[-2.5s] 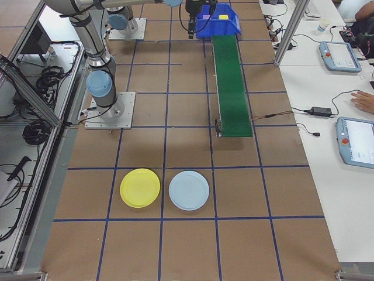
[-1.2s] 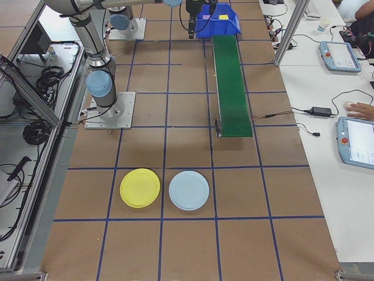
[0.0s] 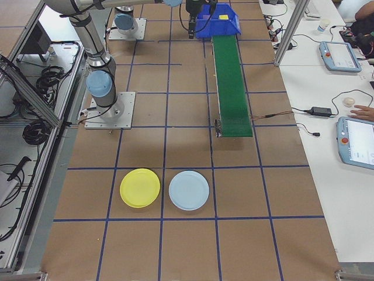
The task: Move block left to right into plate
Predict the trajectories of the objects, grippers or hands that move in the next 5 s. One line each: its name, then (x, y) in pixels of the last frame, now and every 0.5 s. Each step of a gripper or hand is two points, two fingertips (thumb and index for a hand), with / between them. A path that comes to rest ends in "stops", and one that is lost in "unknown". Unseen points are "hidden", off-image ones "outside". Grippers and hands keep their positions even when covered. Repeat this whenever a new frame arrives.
purple block: hidden hidden hidden hidden hidden hidden (221, 24) (223, 31) (224, 37) (224, 38) (225, 42)
small cream ball: (349, 102) (353, 100) (356, 99) (351, 102) (349, 104) (348, 106) (349, 106) (352, 103) (356, 101) (359, 97) (358, 98)
right gripper: outside outside (222, 7)/(222, 3) outside outside outside (222, 25)/(222, 20) (223, 32)/(223, 26) (225, 38)/(225, 31) (225, 36)/(225, 29) (225, 23)/(225, 17)
human hand: (355, 106)/(351, 111) (357, 101)/(352, 106) (359, 98)/(353, 102) (356, 104)/(352, 109) (355, 105)/(350, 109) (354, 105)/(349, 109) (354, 104)/(349, 108) (356, 101)/(351, 105) (358, 100)/(353, 104) (363, 101)/(352, 105) (364, 97)/(357, 100)

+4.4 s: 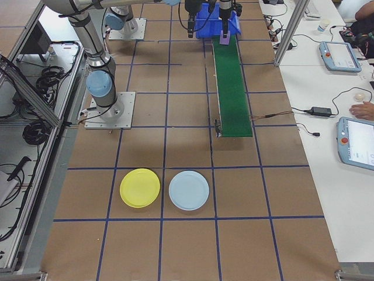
purple block: (224, 38) (225, 41) (226, 44) (226, 48) (227, 51) (227, 55) (228, 58) (228, 61) (229, 65) (229, 69) (230, 73)
small cream ball: (359, 97) (358, 98) (357, 98) (350, 100) (349, 102) (349, 105) (354, 102) (360, 97) (353, 100) (343, 104) (334, 108)
right gripper: (225, 38)/(225, 31) (225, 25)/(225, 19) (224, 13)/(224, 7) (224, 15)/(224, 10) (224, 17)/(224, 12) (225, 19)/(223, 15) (224, 18)/(222, 13) (223, 16)/(222, 11) (222, 18)/(222, 12) (222, 20)/(222, 14) (222, 23)/(222, 17)
human hand: (363, 102)/(352, 106) (364, 97)/(356, 101) (365, 93)/(360, 96) (361, 94)/(356, 97) (357, 99)/(353, 102) (353, 104)/(350, 109) (357, 101)/(352, 104) (364, 93)/(357, 95) (366, 98)/(359, 100) (367, 105)/(361, 109) (368, 112)/(362, 117)

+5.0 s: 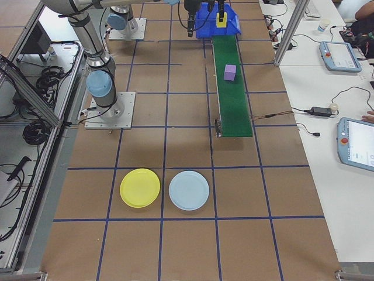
purple block: (230, 73) (230, 77) (231, 81) (232, 85) (232, 90) (233, 92) (224, 110) (212, 134) (200, 156) (190, 175) (179, 193)
yellow block: (221, 20) (223, 29) (225, 36) (225, 38) (225, 40) (226, 43) (227, 47) (227, 50) (227, 54) (228, 58) (228, 62)
left gripper: (190, 36)/(190, 30) (192, 44)/(194, 38) (199, 55)/(201, 49) (213, 73)/(215, 65) (227, 91)/(229, 82) (233, 96)/(233, 88) (226, 115)/(224, 106) (214, 138)/(211, 129) (202, 161)/(198, 152) (192, 182)/(188, 170) (183, 202)/(178, 186)
right gripper: (221, 22)/(221, 16) (223, 31)/(223, 25) (223, 35)/(223, 29) (221, 28)/(221, 22) (218, 21)/(218, 16) outside outside outside outside outside outside

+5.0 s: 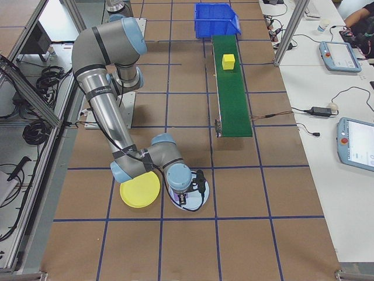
yellow block: (228, 62) hidden hidden hidden (231, 79) (231, 84) (232, 94) (232, 103) (200, 137) (160, 176) (148, 183)
left gripper: (182, 203)/(178, 188) (199, 167)/(196, 154) (215, 131)/(215, 120) (226, 102)/(227, 92) (232, 89)/(230, 79) (233, 89)/(230, 80) (232, 99)/(232, 90) (230, 108)/(233, 99) (197, 142)/(202, 133) (157, 182)/(162, 172) (146, 190)/(150, 179)

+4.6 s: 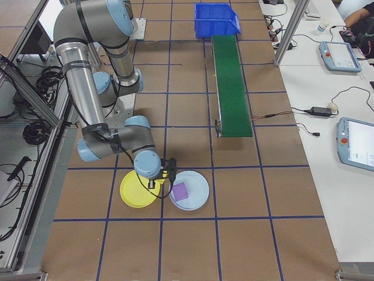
yellow block: (155, 181) (147, 183) (140, 185) (134, 187) stops
left gripper: (151, 187)/(157, 177) (145, 191)/(149, 179) (140, 194)/(142, 181) (142, 188)/(142, 174) (172, 148)/(166, 138) (194, 109)/(181, 98) (210, 74)/(193, 62) (206, 54)/(194, 40) (197, 47)/(190, 36) (189, 40)/(188, 33) (188, 40)/(188, 33)

